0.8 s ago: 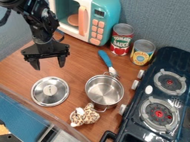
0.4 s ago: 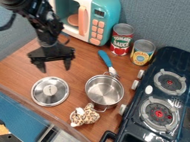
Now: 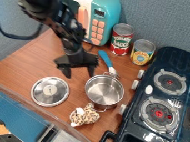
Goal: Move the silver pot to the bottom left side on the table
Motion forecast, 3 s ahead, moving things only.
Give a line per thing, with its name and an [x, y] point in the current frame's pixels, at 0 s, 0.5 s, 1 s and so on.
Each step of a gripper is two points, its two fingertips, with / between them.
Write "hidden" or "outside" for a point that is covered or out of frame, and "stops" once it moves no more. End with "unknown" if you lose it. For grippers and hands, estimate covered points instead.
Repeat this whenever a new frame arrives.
silver pot: [105, 92] [105, 92] [110, 92] [106, 83] [79, 71] [48, 61] [29, 64]
black robot gripper: [69, 79]/[92, 77] [81, 87]/[103, 87] [90, 91]/[100, 93] [86, 87]/[91, 88] [59, 79]/[64, 79] [29, 72]/[34, 71] [12, 76]/[17, 73]

